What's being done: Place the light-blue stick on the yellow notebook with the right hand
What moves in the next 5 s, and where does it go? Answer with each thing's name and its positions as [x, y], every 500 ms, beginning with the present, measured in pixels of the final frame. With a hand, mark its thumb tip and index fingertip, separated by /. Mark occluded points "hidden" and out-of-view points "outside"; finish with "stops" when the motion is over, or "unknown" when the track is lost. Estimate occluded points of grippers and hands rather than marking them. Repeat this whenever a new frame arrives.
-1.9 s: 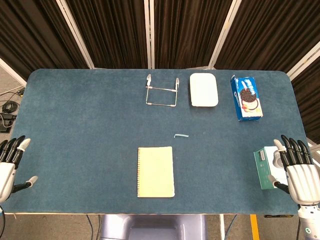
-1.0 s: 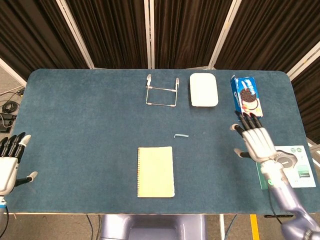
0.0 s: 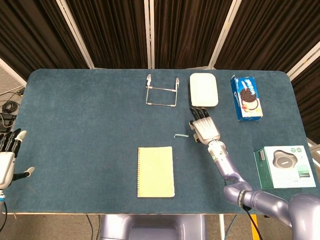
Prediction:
light-blue stick: [181, 136] [181, 136] [181, 137] [174, 143] hidden [158, 166] stops
left robot hand: [34, 168]/[26, 131] [31, 166]/[22, 130] [31, 166]/[21, 130] [32, 167]/[22, 130] [33, 168]/[23, 130] [33, 168]/[23, 130] [39, 167]/[31, 129] [71, 158]/[77, 135] [114, 160]/[125, 152] [139, 168]/[149, 162] [148, 172]/[158, 165]
right robot hand: [194, 135]/[191, 128] [190, 137]/[186, 131] [187, 137]/[184, 131] [178, 142]/[173, 136] [164, 156]/[158, 150] [160, 159]/[152, 148] [169, 155]/[157, 140] [217, 155]/[207, 130] [249, 162]/[245, 129] [253, 163]/[253, 128] [255, 161]/[256, 127]

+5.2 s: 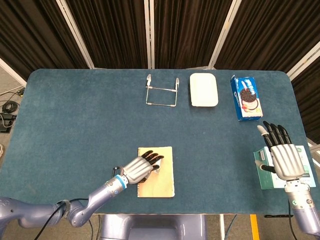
light-blue stick: [158, 166] [158, 167] [157, 168] [157, 169] [156, 169] [155, 171] [154, 169] [154, 170] [154, 172] [154, 172] hidden
left robot hand: [149, 173]/[159, 166] [150, 175]/[159, 169] [149, 176]/[158, 170] [147, 178]/[156, 171] [146, 178]/[156, 171] [146, 180]/[156, 173] [146, 178]/[156, 171] [146, 179]/[156, 172] [147, 179]/[157, 173] [149, 180]/[158, 173] [150, 181]/[159, 173]
right robot hand: [255, 161]/[258, 126] [257, 160]/[260, 125] [257, 160]/[261, 125] [258, 160]/[262, 124] [258, 160]/[262, 124] [258, 160]/[263, 124] [259, 160]/[263, 124] [259, 160]/[265, 124] stops

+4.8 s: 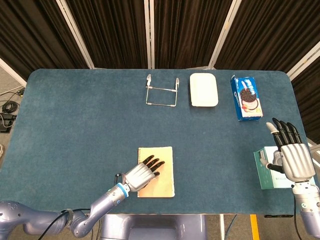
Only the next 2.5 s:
left robot hand: [150, 181]/[159, 173] [150, 180]/[159, 173] [149, 180]/[159, 173] [149, 179]/[159, 172] [141, 163]/[153, 151] [87, 153]/[90, 122]

